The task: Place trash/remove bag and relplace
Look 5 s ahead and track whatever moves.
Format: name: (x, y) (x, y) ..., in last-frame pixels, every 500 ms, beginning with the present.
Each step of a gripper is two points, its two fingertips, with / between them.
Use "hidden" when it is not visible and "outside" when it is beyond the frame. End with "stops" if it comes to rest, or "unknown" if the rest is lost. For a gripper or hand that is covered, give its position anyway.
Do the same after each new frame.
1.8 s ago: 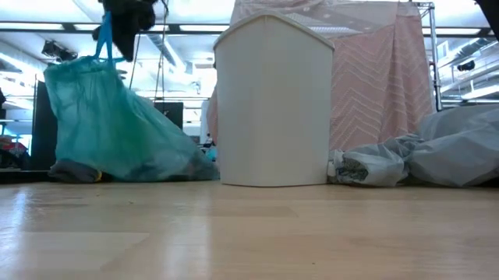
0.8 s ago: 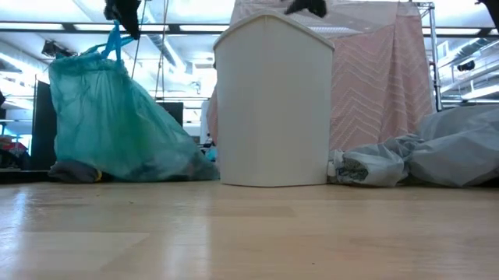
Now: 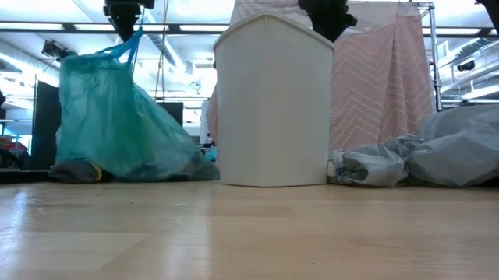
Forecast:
green trash bag with blue drawstrings: (117, 124) (122, 124) (116, 127) (118, 126) (124, 123) (128, 121) stops
white plastic trash bin: (274, 103) (274, 103) (277, 102) (275, 99) (260, 99) (249, 98) stops
robot's left gripper: (127, 46)/(130, 48) (150, 27)/(158, 24) (139, 48)/(146, 33) (131, 67)/(137, 66) (147, 50)/(155, 49) (168, 21)/(176, 9) outside (155, 1)/outside outside outside (162, 8)/outside
robot's right gripper: (316, 49)/(324, 51) (329, 71)/(339, 71) (343, 88)/(352, 86) (341, 92)/(350, 91) (320, 90)/(329, 91) (297, 61)/(303, 64) outside outside/(187, 5) outside outside (174, 14)/(181, 22)

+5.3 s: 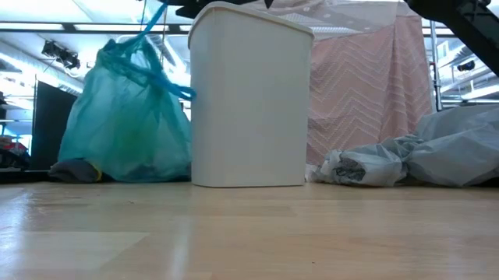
white plastic trash bin: (249, 98) (249, 98) (249, 98) (249, 98) (252, 99) (254, 100) (254, 100) (246, 100) (230, 102) (222, 104) (222, 104)
robot's left gripper: (168, 4)/outside (180, 3)/outside (181, 8)/outside (155, 6)/outside (158, 7)/outside (158, 7)/outside (158, 7)/outside (156, 9)/(156, 1) (154, 21)/(154, 14) (151, 22)/(151, 15) (145, 24)/(144, 16)
robot's right gripper: (170, 2)/(177, 11) outside/(173, 6) (171, 6)/(172, 7) (182, 25)/(182, 25) (193, 54)/(201, 60) (225, 43)/(235, 47) (313, 67)/(319, 68) (336, 95)/(340, 100) (308, 71)/(314, 79) (342, 102)/(339, 106) (333, 136)/(326, 136)

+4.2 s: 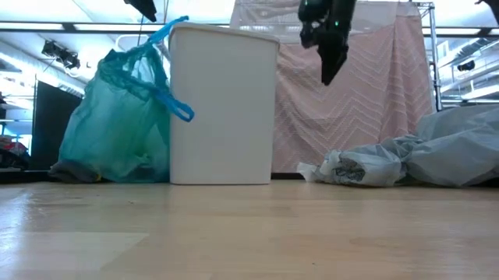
gray plastic trash bag: (430, 152) (430, 152) (430, 152) (430, 152) (430, 152) (430, 152) (429, 152) (419, 151) stops
robot's left gripper: (154, 21)/(154, 14) (147, 24)/(147, 16) (145, 24)/(143, 16) (145, 24)/(144, 16) (148, 24)/(148, 17) (147, 24)/(147, 17) (146, 24)/(146, 17) (148, 23)/(149, 15) outside outside outside
robot's right gripper: (324, 82)/(326, 84) (344, 120)/(339, 123) (330, 141)/(322, 140) (344, 149)/(337, 149) (319, 119)/(323, 127) (328, 145)/(333, 148) (332, 156)/(336, 157) (325, 131)/(325, 131) (324, 60)/(324, 60) (323, 54)/(323, 54) (305, 117)/(321, 123)

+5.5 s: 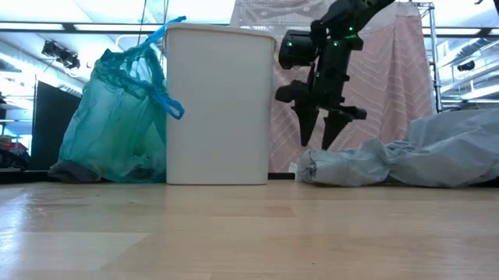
gray plastic trash bag: (416, 154) (414, 154) (398, 145) (366, 123) (338, 80) (324, 44) (328, 35) (331, 26) (329, 21) stops
robot's left gripper: outside outside outside outside outside outside outside outside (236, 1)/outside (232, 7)/outside outside
robot's right gripper: (305, 146)/(323, 150) (319, 167)/(332, 169) (298, 126)/(298, 126) (312, 67)/(312, 67) (318, 13)/(318, 13) outside outside outside outside stops

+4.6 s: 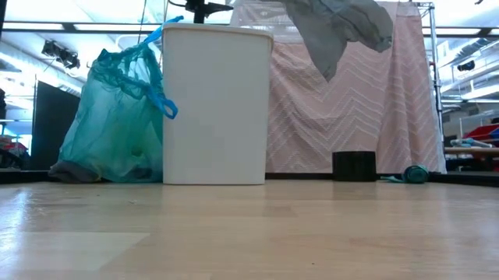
gray plastic trash bag: (331, 19) (328, 20) (318, 18) (305, 16) (283, 13) (263, 10) (253, 12) (236, 11) (222, 9) (229, 10) (231, 14)
robot's left gripper: (232, 7)/outside outside outside outside outside outside outside outside outside outside outside

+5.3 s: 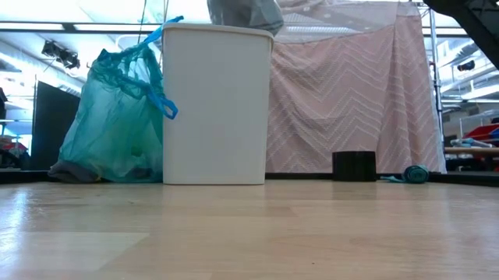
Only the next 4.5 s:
gray plastic trash bag: (244, 15) (236, 16) (210, 17) (195, 18) (209, 16) (225, 16) (232, 16) (236, 17) (241, 18) (242, 19)

